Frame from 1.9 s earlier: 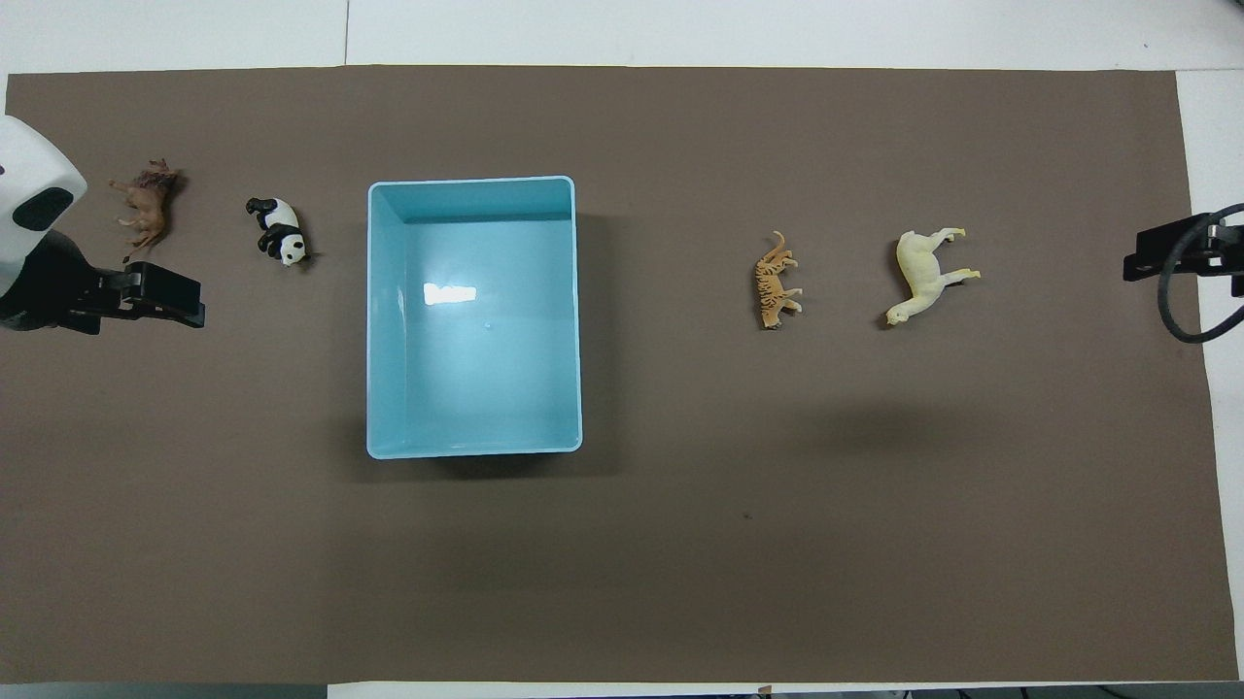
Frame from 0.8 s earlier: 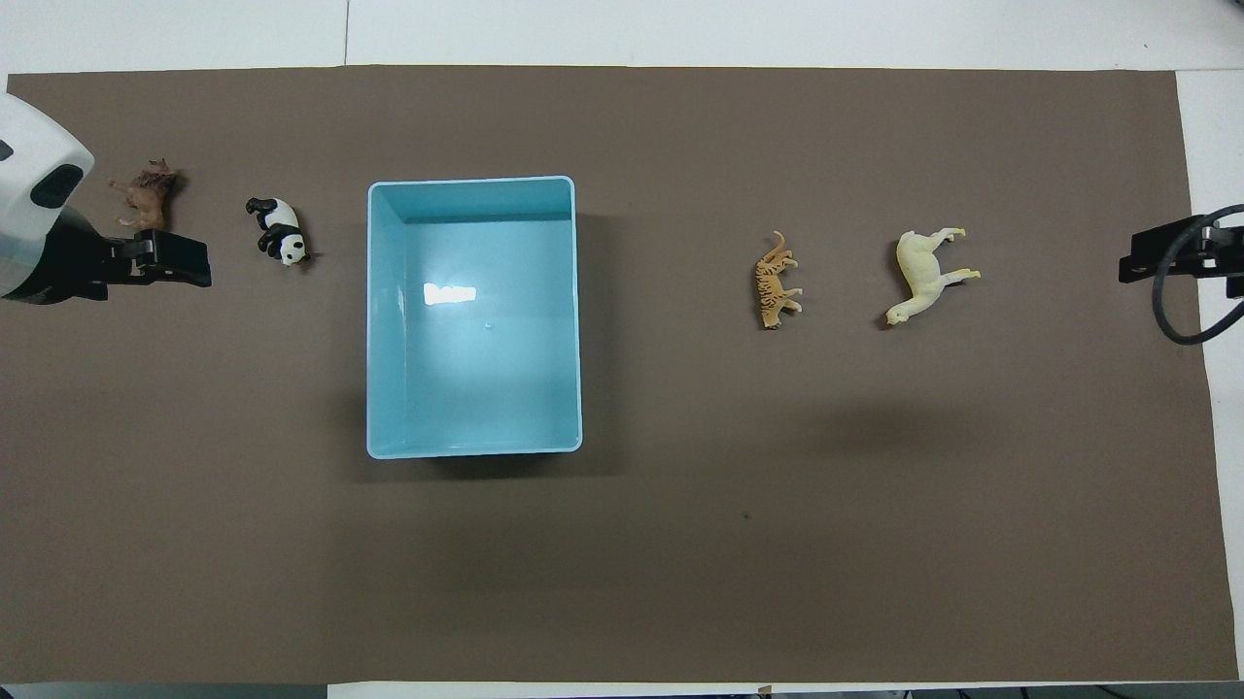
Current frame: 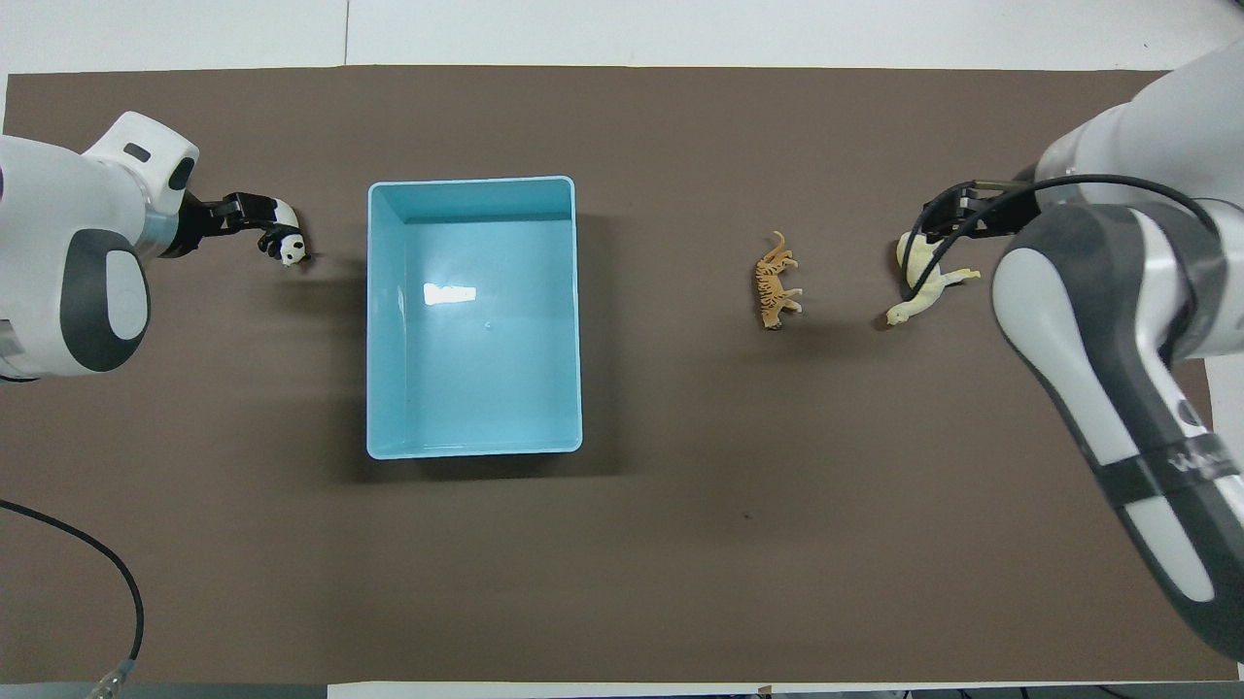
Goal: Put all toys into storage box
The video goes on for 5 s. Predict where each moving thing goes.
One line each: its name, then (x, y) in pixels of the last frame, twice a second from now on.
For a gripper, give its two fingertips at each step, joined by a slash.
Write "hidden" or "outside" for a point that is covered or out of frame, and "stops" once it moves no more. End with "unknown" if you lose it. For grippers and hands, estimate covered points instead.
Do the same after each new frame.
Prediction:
black and white toy panda: (278, 229) (278, 229) (280, 229) (265, 210) (426, 250) (481, 377) (492, 402) hidden (492, 402) hidden (492, 402)
orange toy tiger: (776, 284) (776, 284) (776, 284) (776, 284) (781, 289) (783, 276) hidden hidden hidden (513, 338) (513, 338)
robot's left gripper: (270, 219)/(201, 239) (303, 216)/(240, 237) (304, 225)/(259, 240) (275, 203)/(237, 217) (436, 248)/(395, 266) (407, 272)/(328, 295) (165, 185)/(75, 193) (144, 183)/(61, 185) (133, 187)/(53, 187) (158, 191)/(82, 193) (159, 197)/(84, 200)
robot's right gripper: (982, 235)/(901, 227) (849, 238)/(777, 231) (810, 256)/(742, 253) (804, 269)/(740, 267) (792, 275)/(754, 273) (785, 262)/(761, 262) (703, 202)/(671, 201) (497, 280)/(467, 284) (511, 309)/(448, 310) (632, 238)/(550, 221) (857, 201)/(778, 193)

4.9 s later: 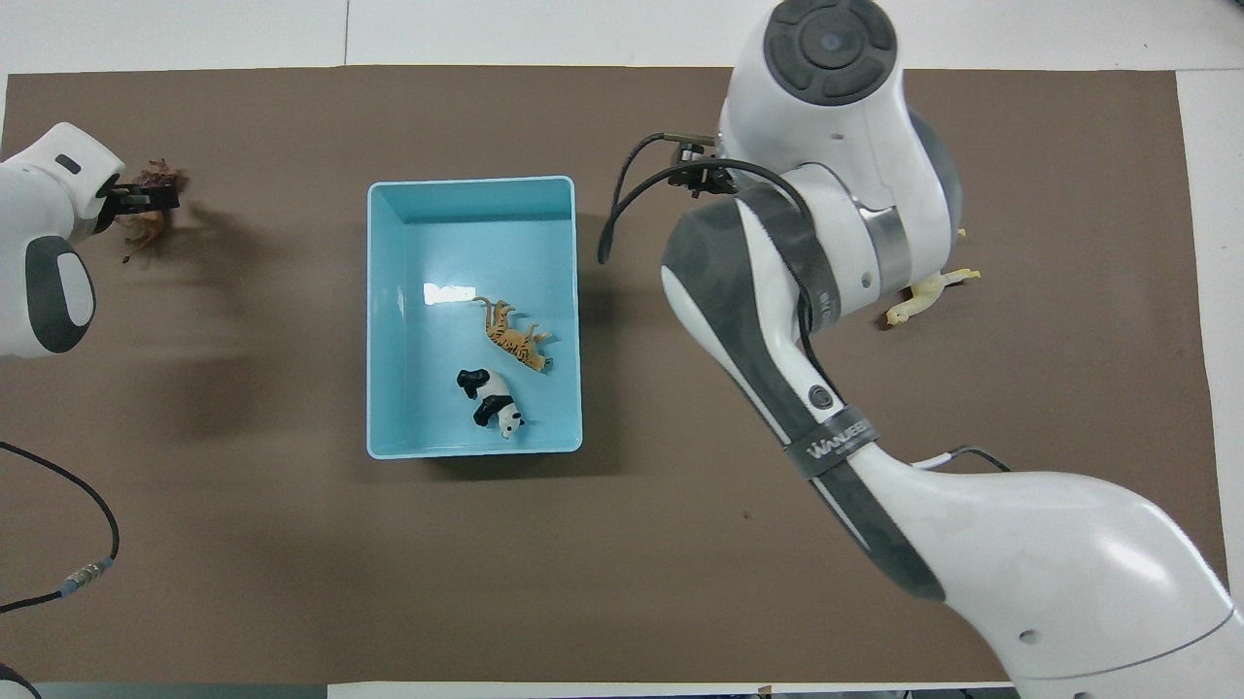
brown toy lion: (150, 206) (150, 206) (145, 204) (143, 191) (162, 169) (266, 182) (408, 267) (457, 305) (457, 305) (457, 305) (445, 305)
cream toy horse: (925, 272) (925, 272) (925, 272) (925, 272) (925, 272) (925, 272) (923, 263) (836, 213) (529, 297) hidden (484, 324)
robot's left gripper: (158, 194)/(84, 197) (166, 216)/(94, 218) (160, 213)/(122, 215) (161, 200)/(139, 202) (191, 173)/(172, 179) (398, 222)/(377, 234) (480, 279)/(424, 310) (337, 269)/(253, 302) (237, 311)/(138, 329) (239, 325)/(140, 338) (233, 343)/(133, 344)
robot's right gripper: (829, 202)/(749, 191) (995, 234)/(921, 235) (977, 260)/(908, 268) (964, 254)/(897, 267) (962, 245)/(894, 259) (946, 252)/(895, 263) (928, 243)/(897, 250) (835, 193)/(798, 196) (553, 254)/(516, 257) (494, 318)/(437, 315) (667, 205)/(583, 187)

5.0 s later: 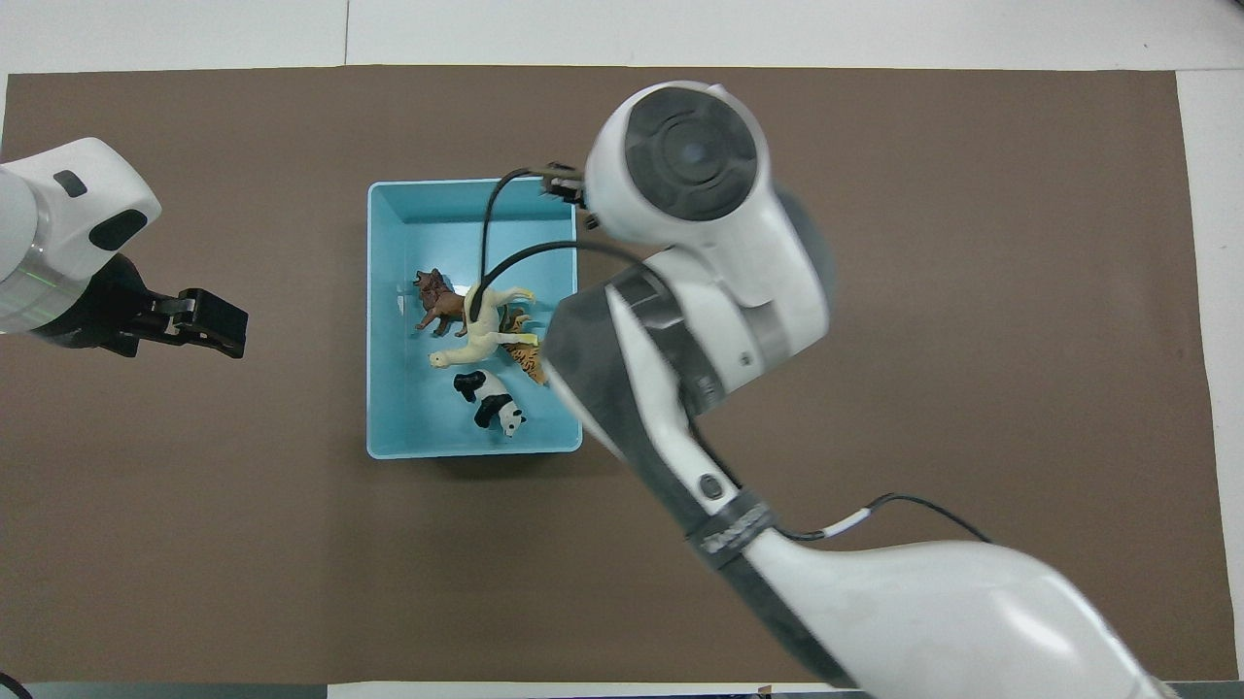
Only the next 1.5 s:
robot's right gripper: (667, 205)/(583, 187) (1029, 130)/(938, 133) (1178, 244)/(1083, 242) (1205, 287)/(1103, 292)

